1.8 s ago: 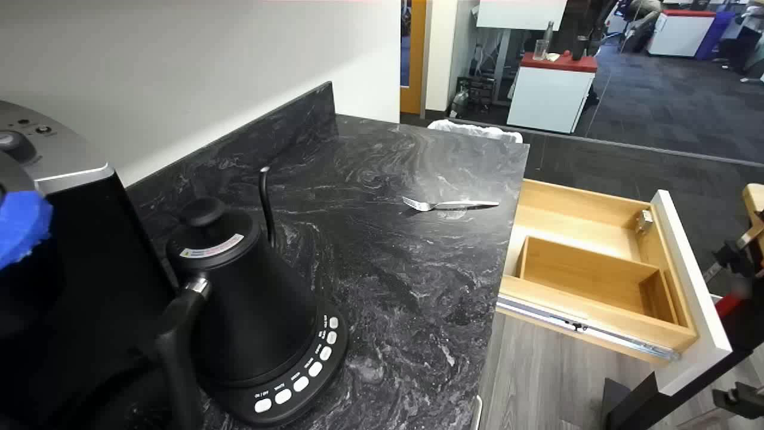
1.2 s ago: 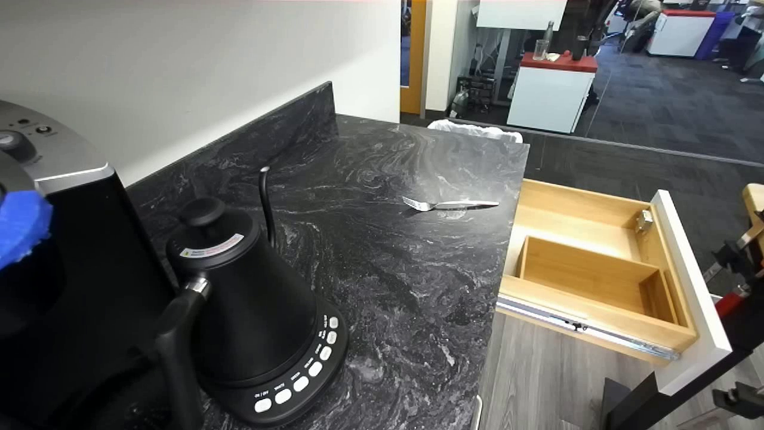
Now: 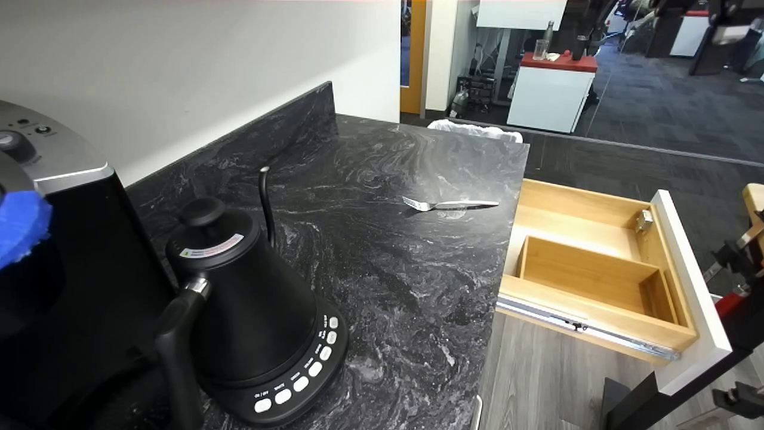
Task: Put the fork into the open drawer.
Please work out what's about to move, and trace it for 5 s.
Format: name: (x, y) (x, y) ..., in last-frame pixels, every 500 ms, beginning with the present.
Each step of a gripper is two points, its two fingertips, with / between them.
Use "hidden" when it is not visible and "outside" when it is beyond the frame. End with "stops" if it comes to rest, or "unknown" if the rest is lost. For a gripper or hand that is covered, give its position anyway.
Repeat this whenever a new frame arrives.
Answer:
gripper: (656, 55)/(701, 70) (636, 59)/(677, 73) (568, 86)/(587, 109) (513, 125)/(518, 151) (482, 132)/(483, 159) (444, 144)/(440, 171) (451, 152)/(444, 178) (458, 160)/(452, 186) (466, 167)/(461, 194) (460, 177)/(457, 202) (458, 176)/(455, 201)

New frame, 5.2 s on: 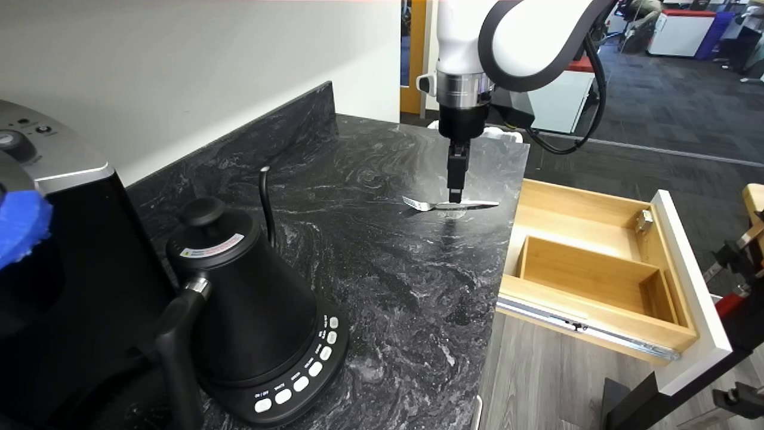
gripper: (458, 176)/(455, 201) (460, 186)/(458, 212) (454, 194)/(453, 220) (448, 195)/(446, 220) (443, 193)/(438, 216) (440, 192)/(437, 215) (438, 189)/(436, 212) (444, 186)/(444, 210) (448, 192)/(450, 216) (448, 202)/(449, 214) (449, 207)/(449, 209)

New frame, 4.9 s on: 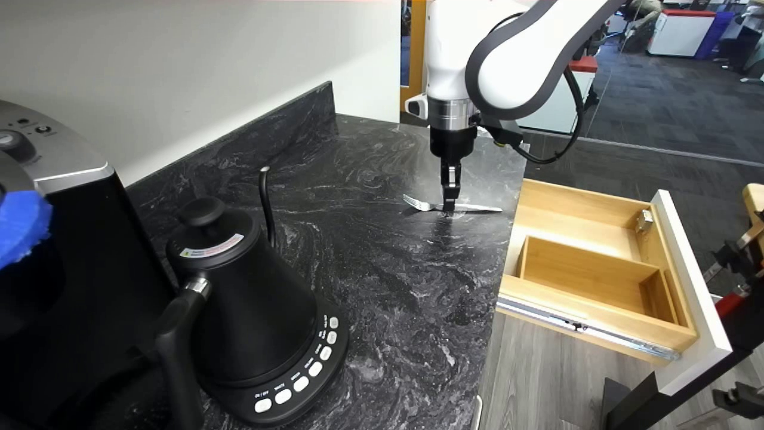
silver fork: (451, 207) (457, 203) (463, 199) (465, 187) (472, 161) (489, 148) (510, 144) (536, 146) (560, 154) (579, 164) (591, 172)
gripper: (449, 207)/(449, 209) (448, 204)/(448, 206) (458, 198)/(458, 200) (461, 192)/(461, 194) (466, 161)/(466, 163) (485, 148)/(484, 150) (501, 144)/(501, 146) (527, 145)/(526, 146) (563, 158)/(563, 160) (592, 165)/(592, 167) (571, 182)/(571, 184)

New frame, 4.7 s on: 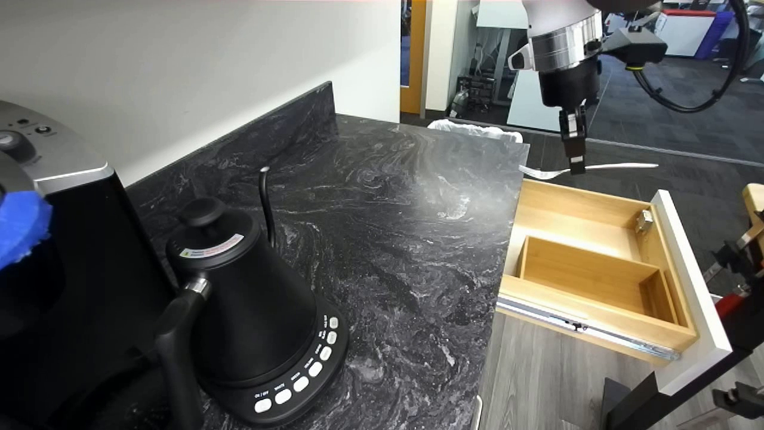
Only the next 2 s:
silver fork: (587, 168) (594, 174) (597, 190) (576, 258) (585, 284)
gripper: (577, 171)/(577, 173) (573, 187)/(573, 188) (593, 179)/(593, 181) (595, 177)/(599, 185) (554, 188)/(564, 210)

